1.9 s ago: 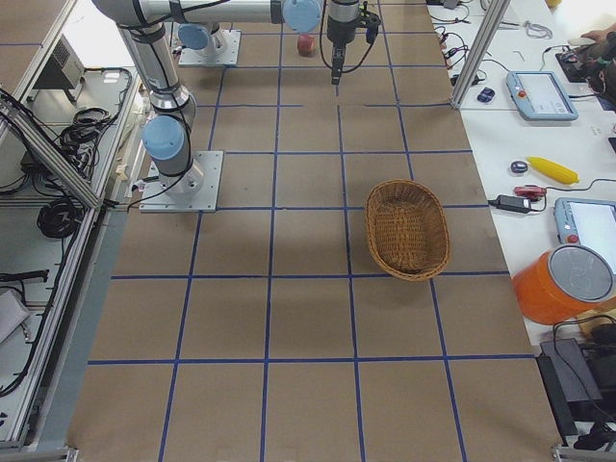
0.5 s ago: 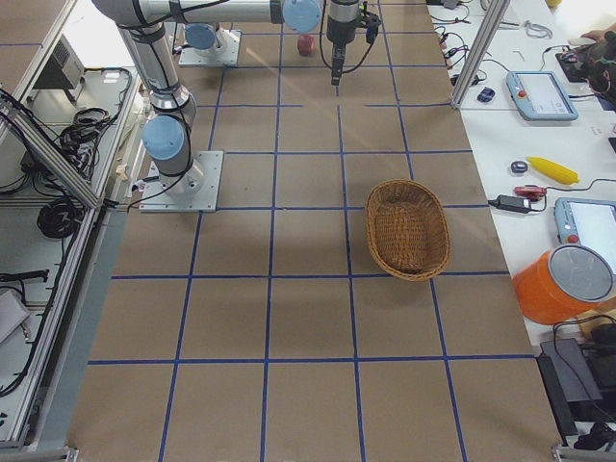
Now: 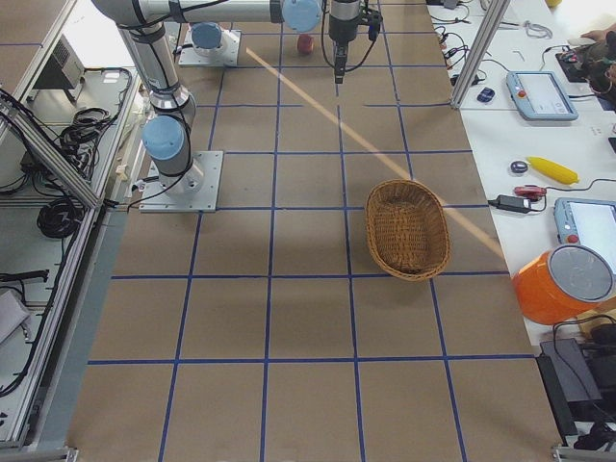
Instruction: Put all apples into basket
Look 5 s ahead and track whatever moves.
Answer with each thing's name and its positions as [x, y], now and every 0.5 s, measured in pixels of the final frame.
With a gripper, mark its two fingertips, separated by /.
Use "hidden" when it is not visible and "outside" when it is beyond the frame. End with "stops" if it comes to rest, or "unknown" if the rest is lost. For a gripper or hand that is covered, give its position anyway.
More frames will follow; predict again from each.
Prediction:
red apple: [305, 44] [306, 43] [307, 42] [312, 43] [324, 53] [328, 76] [332, 94] [334, 100] stops
robot's left gripper: [305, 16]/[301, 28] [304, 30]/[300, 42] [305, 37]/[302, 48] [310, 36]/[310, 45] [320, 50]/[323, 59] [324, 81]/[326, 90] [330, 85]/[332, 94] [332, 54]/[335, 64] [319, 5]/[320, 17] outside/[313, 5] outside/[308, 10]
robot's right gripper: [341, 64]/[339, 83] [341, 63]/[339, 83] [342, 65]/[340, 85] [344, 66]/[342, 86] [344, 68]/[342, 88] [346, 75]/[344, 95] [348, 80]/[346, 100] [348, 85]/[347, 104] [352, 78]/[348, 96] [349, 77]/[348, 95] [342, 86]/[341, 103]

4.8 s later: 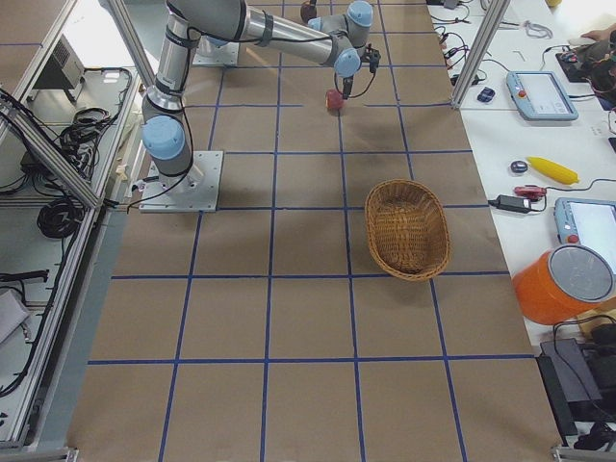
red apple: [334, 100] [334, 100] [334, 100] [341, 91] [361, 132] [384, 190] [394, 227] [400, 255] stops
dark purple apple: [309, 13] [309, 13] [309, 13] [313, 13] [321, 30] [331, 51] [334, 77] [334, 98] stops
robot's left gripper: outside/[311, 9] [309, 2]/[305, 13] [309, 10]/[305, 20] [312, 13]/[310, 21] [322, 19]/[322, 27] [331, 49]/[332, 60] [331, 86]/[331, 96] [333, 86]/[332, 99] [340, 48]/[340, 60] [347, 4]/[347, 15] outside
robot's right gripper: [346, 81]/[344, 99] [339, 90]/[337, 106] [335, 95]/[333, 111] [344, 87]/[343, 101] [367, 115]/[366, 131] [388, 188]/[389, 206] [401, 237]/[405, 256] [403, 250]/[406, 269] [403, 247]/[407, 270] [403, 215]/[406, 239] [377, 122]/[375, 146]

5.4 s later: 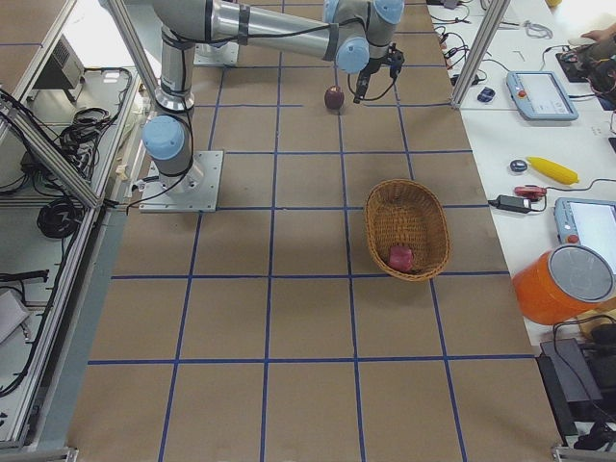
dark purple apple: [334, 98] [334, 98] [334, 98] [334, 97] [335, 96] [351, 124] [369, 154] [388, 187] [400, 214] [400, 223] [399, 225]
robot's left gripper: outside outside/[355, 9] [359, 9]/[355, 18] [361, 10]/[356, 19] [358, 23]/[357, 34] [349, 55]/[350, 68] [337, 83]/[339, 94] [332, 86]/[335, 99] [327, 58]/[330, 71] [311, 13]/[312, 25] outside
robot's right gripper: [361, 83]/[357, 103] [350, 80]/[343, 98] [342, 83]/[335, 99] [336, 87]/[331, 103] [336, 91]/[331, 104] [347, 92]/[342, 105] [369, 133]/[366, 148] [391, 183]/[392, 201] [399, 208]/[402, 226] [397, 216]/[400, 234] [396, 214]/[399, 235]

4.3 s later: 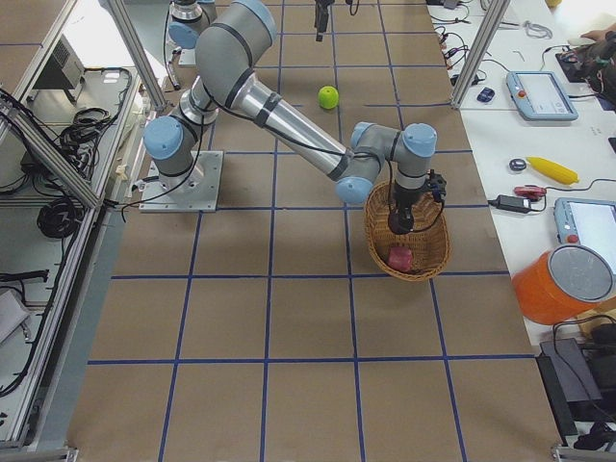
green apple: [328, 97] [328, 97] [328, 97] [328, 97] [328, 97] [328, 97] [329, 96] [333, 94] [344, 105] [365, 137] [385, 169]
robot's left gripper: [315, 26]/[317, 38] outside outside stops
robot's right gripper: [399, 214]/[401, 232] [396, 216]/[399, 235] [394, 205]/[397, 228] [382, 137]/[383, 158] [356, 91]/[355, 109] [341, 83]/[336, 101] [332, 86]/[328, 104] [329, 90]/[325, 106] [345, 83]/[341, 99] [379, 109]/[374, 126] [393, 154]/[393, 174]

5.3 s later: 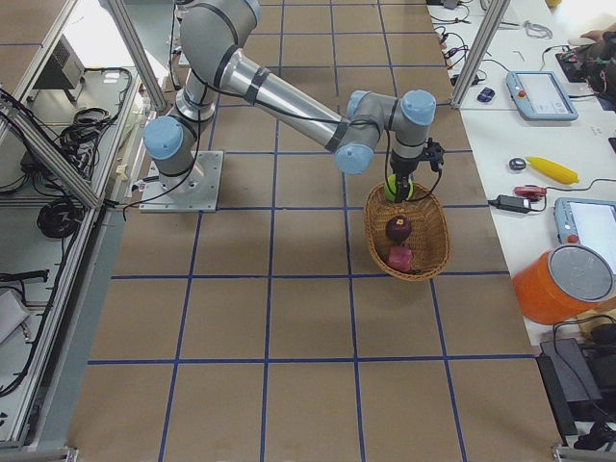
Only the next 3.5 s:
green apple: [398, 188] [396, 193] [395, 198] [394, 200] stops
robot's right gripper: [396, 181]/[398, 201] [393, 189]/[395, 211] [393, 191]/[394, 212] [393, 185]/[394, 209] [374, 135]/[374, 158] [331, 88]/[328, 109] [325, 71]/[323, 92] [322, 62]/[321, 83]

